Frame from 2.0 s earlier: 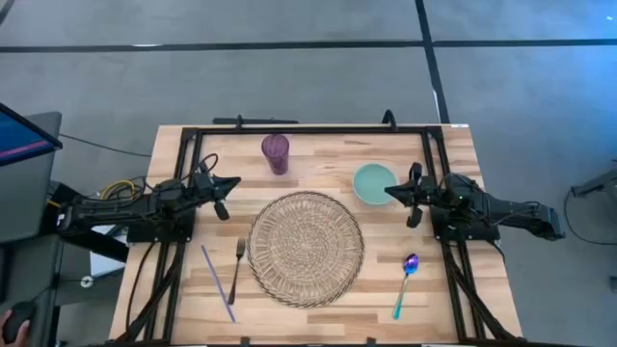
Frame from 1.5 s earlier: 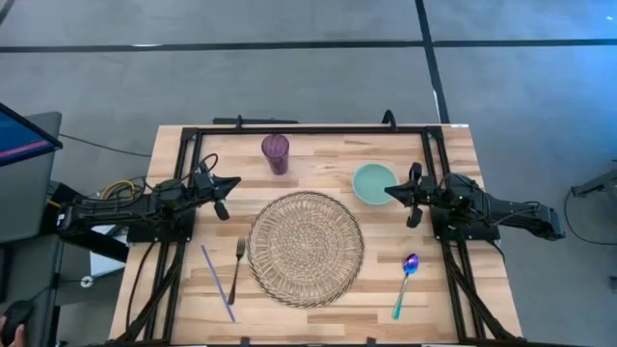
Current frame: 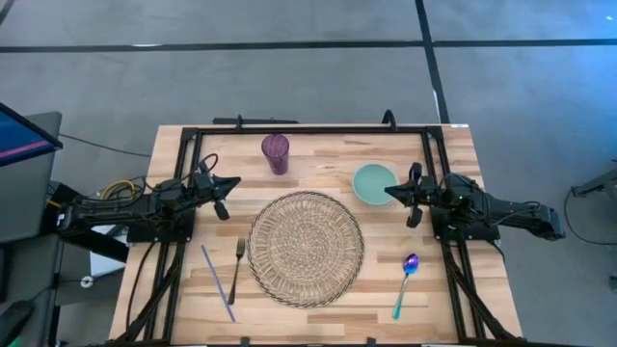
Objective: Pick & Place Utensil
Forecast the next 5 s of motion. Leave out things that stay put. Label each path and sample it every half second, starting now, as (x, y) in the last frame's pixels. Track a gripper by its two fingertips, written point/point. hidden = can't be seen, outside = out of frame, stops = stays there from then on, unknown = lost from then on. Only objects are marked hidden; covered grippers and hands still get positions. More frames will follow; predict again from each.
robot's left gripper: (240, 179)/(240, 179) (240, 179)/(240, 179) (240, 179)/(240, 179) (240, 179)/(240, 179) (240, 178)/(240, 179) (240, 178)/(240, 179) (240, 177)/(240, 179) (236, 168)/(238, 174) (258, 163)/(260, 170) (264, 165)/(267, 172) (264, 165)/(266, 172)
robot's right gripper: (385, 189)/(385, 189) (385, 189)/(385, 189) (385, 189)/(385, 189) (385, 189)/(385, 189) (385, 189)/(385, 189) (385, 188)/(385, 188) (392, 179)/(392, 179) (395, 177)/(395, 172) (371, 177)/(373, 168) (356, 197)/(358, 189) (356, 197)/(360, 190)

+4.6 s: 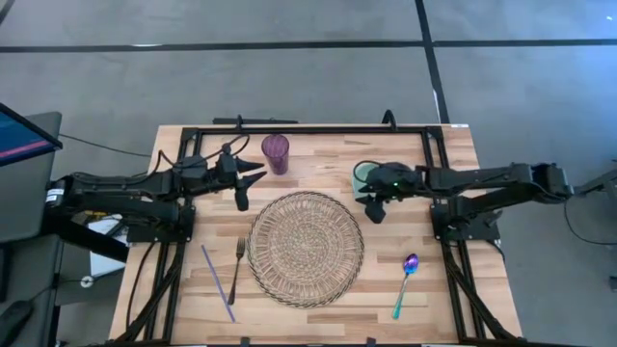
green bowl: (374, 184) (374, 184) (373, 183) (354, 184) (336, 214) (318, 244) (311, 258) stops
robot's right gripper: (355, 199)/(358, 191) (357, 199)/(361, 191) (360, 202)/(360, 199) (346, 204)/(346, 203) (323, 244)/(323, 243) (323, 273)/(323, 273) (324, 282)/(323, 282) (323, 285)/(320, 280) (322, 286)/(318, 278) (330, 268)/(327, 261) (339, 253)/(336, 245)

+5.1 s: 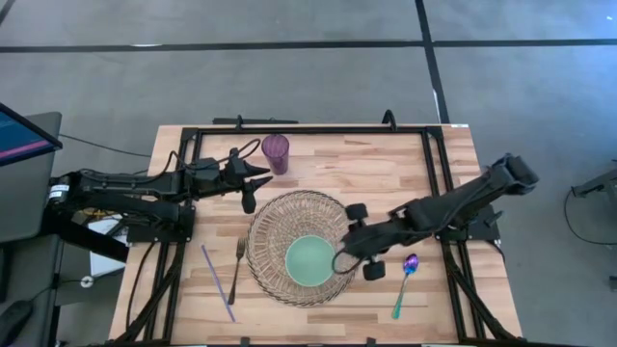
black fork: (236, 271) (236, 271) (236, 271) (236, 271) (236, 271) (236, 271) (236, 271) (236, 270) (235, 269) (237, 270) (259, 271)
robot's left gripper: (270, 170)/(272, 177) (271, 171)/(273, 177) (281, 184)/(282, 190) (292, 197)/(294, 204) (276, 222)/(279, 228) (238, 254)/(244, 257) (231, 262)/(237, 264) (233, 265)/(238, 267) (234, 266)/(237, 267) (237, 266)/(238, 266) (264, 265)/(264, 265)
robot's right gripper: (344, 251)/(342, 242) (352, 237)/(352, 229) (353, 215)/(353, 208) (354, 191)/(355, 183) (355, 195)/(356, 188) stops

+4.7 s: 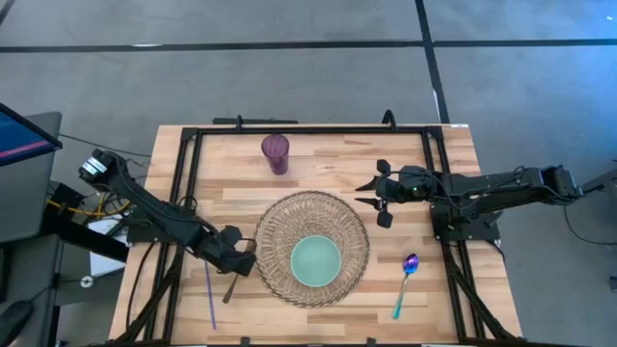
black fork: (238, 271) (272, 271) (296, 274) (297, 279) (295, 280) (298, 276) (302, 271) stops
robot's left gripper: (241, 266)/(242, 266) (280, 261)/(281, 261) (299, 276)/(299, 276) (298, 279)/(299, 279) (297, 280)/(297, 279) (301, 272)/(302, 271) stops
robot's right gripper: (355, 199)/(355, 191) (353, 197)/(353, 189) (352, 206)/(351, 198) (338, 227)/(338, 226) (324, 242)/(324, 242) (324, 254)/(324, 254) (322, 255)/(322, 255) (324, 262)/(324, 262) stops

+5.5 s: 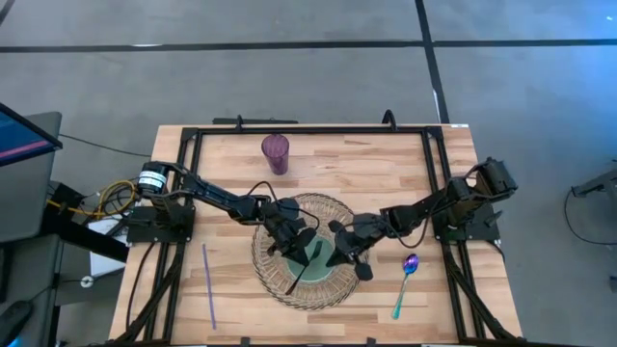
robot's left gripper: (306, 266)/(307, 266) (305, 267)/(308, 266) (308, 266)/(310, 265) (312, 253)/(313, 253) (308, 241)/(306, 244) (304, 221)/(303, 224) (301, 192)/(300, 195) stops
robot's right gripper: (327, 268)/(327, 268) (326, 266)/(326, 266) (328, 266)/(328, 266) (327, 266)/(327, 266) (339, 252)/(339, 252) (373, 264)/(373, 264) (396, 287)/(396, 287) (404, 294)/(407, 293) (397, 289)/(403, 287) (403, 280)/(407, 279) (403, 278)/(404, 278)

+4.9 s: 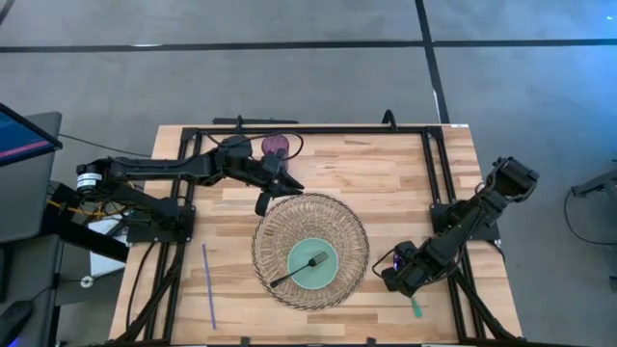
iridescent spoon: (406, 283) (377, 277) (349, 270) (335, 268) (330, 269) (327, 269) stops
robot's left gripper: (303, 189)/(302, 193) (303, 189)/(302, 193) (300, 194)/(299, 198) (300, 194)/(299, 198) (300, 194)/(299, 198) (300, 194)/(299, 198) (300, 194)/(299, 198) (300, 194)/(299, 198) (300, 194)/(299, 198) (300, 195)/(299, 198) (297, 173)/(297, 176)
robot's right gripper: (403, 278)/(405, 278) (387, 279)/(387, 279) (348, 268)/(348, 268) (335, 275)/(336, 275) (326, 266)/(327, 266) (323, 271)/(324, 271) (321, 268)/(323, 268) (321, 267)/(322, 267) (321, 265)/(321, 265) (321, 247)/(321, 247) (333, 217)/(333, 217)

